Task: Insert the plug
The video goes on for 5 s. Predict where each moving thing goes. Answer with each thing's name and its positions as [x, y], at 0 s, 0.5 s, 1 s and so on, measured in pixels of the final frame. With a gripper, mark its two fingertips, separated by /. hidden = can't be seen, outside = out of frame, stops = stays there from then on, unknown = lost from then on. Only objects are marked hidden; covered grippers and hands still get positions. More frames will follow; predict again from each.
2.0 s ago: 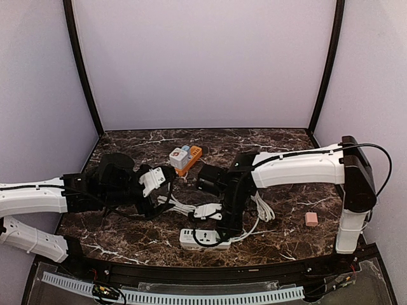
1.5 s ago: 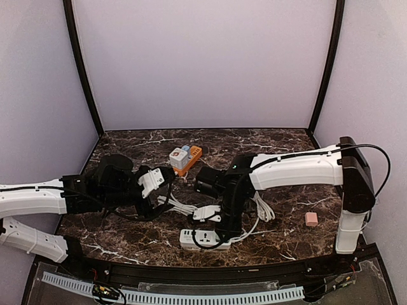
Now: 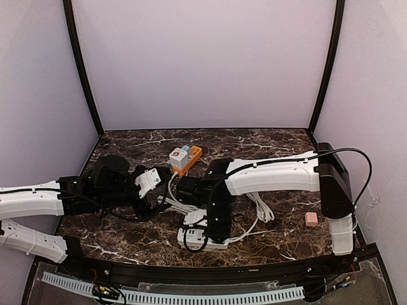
pink plug adapter: [311, 219] [311, 219] [311, 219] [311, 219] [311, 219] [311, 219] [311, 219] [311, 219] [311, 219] [309, 219] [299, 210]
robot's left gripper: [158, 177]/[171, 205] [158, 177]/[170, 205] [162, 176]/[173, 204] [162, 169]/[174, 198] [156, 156]/[172, 183] [158, 154]/[175, 180] [160, 150]/[179, 176] stops
robot's right gripper: [218, 243]/[219, 237] [217, 243]/[219, 237] [210, 240]/[215, 218] [217, 224]/[233, 199] [248, 193]/[273, 181] [278, 201]/[304, 202] [294, 209]/[320, 216] [301, 207]/[323, 214] [302, 214]/[318, 218] [304, 215]/[314, 218] [296, 206]/[304, 212]

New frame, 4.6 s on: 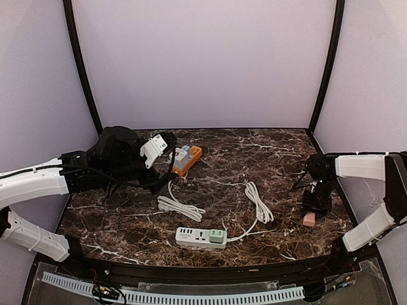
pink plug adapter: [309, 219] [298, 209] [293, 203] [292, 202] [292, 202] [289, 185] [276, 162] [259, 155] [252, 157] [252, 146] [252, 140]
robot's left gripper: [157, 149]/[176, 174] [157, 149]/[176, 174] [156, 148]/[175, 172] [158, 152]/[177, 176] [159, 151]/[178, 175] [149, 137]/[173, 153] [164, 140]/[188, 149] [192, 143]/[211, 149] [212, 146]/[231, 154] [226, 140]/[245, 144] [239, 135]/[256, 137]
robot's right gripper: [304, 215]/[313, 218] [294, 202]/[301, 208] [290, 198]/[299, 206] [287, 195]/[299, 205] [289, 197]/[298, 203] [287, 183]/[294, 190] [276, 152]/[280, 162] [260, 146]/[264, 158] [252, 150]/[255, 162] [252, 137]/[254, 151] [254, 133]/[254, 146]

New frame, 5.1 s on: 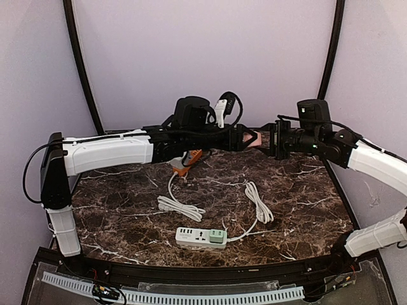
pink plug adapter: [252, 139] [254, 138] [254, 136] [255, 135] [255, 136] [255, 137] [252, 139] [230, 146] [216, 160] [205, 176] [194, 192]
robot's left gripper: [241, 135]/[256, 137] [248, 135]/[257, 135] [250, 136]/[259, 136] [249, 137]/[260, 137] [249, 138]/[260, 137] [252, 137]/[258, 137] [251, 139]/[256, 139] [230, 144]/[234, 148] [200, 158]/[202, 165] [187, 178]/[186, 185] [189, 192]/[188, 198]
robot's right gripper: [254, 132]/[254, 146] [256, 131]/[255, 144] [257, 129]/[256, 143] [257, 127]/[256, 141] [257, 128]/[257, 142] [257, 131]/[257, 144] [256, 125]/[257, 150] [269, 129]/[278, 156] [271, 139]/[288, 159] [269, 146]/[289, 163] [267, 152]/[287, 168]

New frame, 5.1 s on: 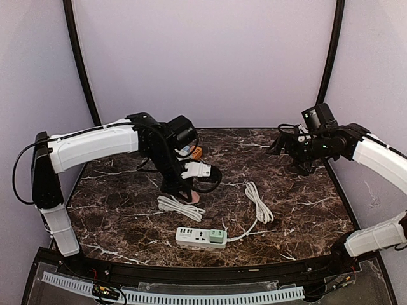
white power strip: [201, 238] [201, 238] [201, 238] [201, 238] [201, 238] [201, 238] [201, 238] [202, 238] [202, 237] [202, 229] [201, 209]
green plug adapter: [216, 236] [216, 236] [216, 236] [216, 236] [216, 236] [216, 236] [217, 236] [217, 236] [218, 234] [218, 226] [216, 203]
pink plug adapter: [191, 196] [194, 212] [195, 222] [198, 229] [199, 232] hidden hidden hidden hidden hidden hidden
robot's left gripper: [191, 194]/[190, 201] [194, 210]/[193, 215] [195, 222]/[194, 228] [198, 228]/[197, 234] [199, 229]/[198, 235] [200, 232]/[199, 238] [201, 233]/[200, 239] [201, 233]/[201, 240] [201, 232]/[201, 239] [202, 223]/[202, 230] [199, 201]/[201, 207]
robot's right gripper: [267, 151]/[287, 167] [267, 152]/[287, 168] [267, 154]/[287, 170] [270, 155]/[289, 172] [272, 158]/[292, 175] [275, 159]/[294, 176] [277, 160]/[296, 177] [280, 164]/[299, 181] [281, 166]/[300, 183] [281, 166]/[300, 184] [278, 163]/[297, 181]

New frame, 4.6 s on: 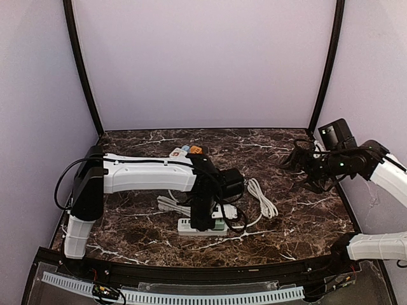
white power strip: [202, 227] [201, 207] stops
green plug adapter: [218, 224] [216, 200] stops
robot's left gripper: [201, 222]/[202, 228] [199, 200]/[201, 206] [201, 193]/[205, 209] [202, 178]/[210, 202] [194, 146]/[206, 172] [144, 125]/[163, 144] [107, 139]/[128, 150] [93, 159]/[114, 163] [89, 165]/[110, 166] [89, 164]/[109, 165] [90, 161]/[110, 161]
robot's right gripper: [281, 166]/[300, 184] [277, 163]/[297, 181] [274, 161]/[294, 178] [275, 156]/[296, 173] [276, 143]/[297, 158] [275, 135]/[297, 146] [285, 127]/[309, 133] [298, 139]/[323, 145] [294, 154]/[319, 155] [302, 170]/[324, 171] [303, 160]/[324, 162]

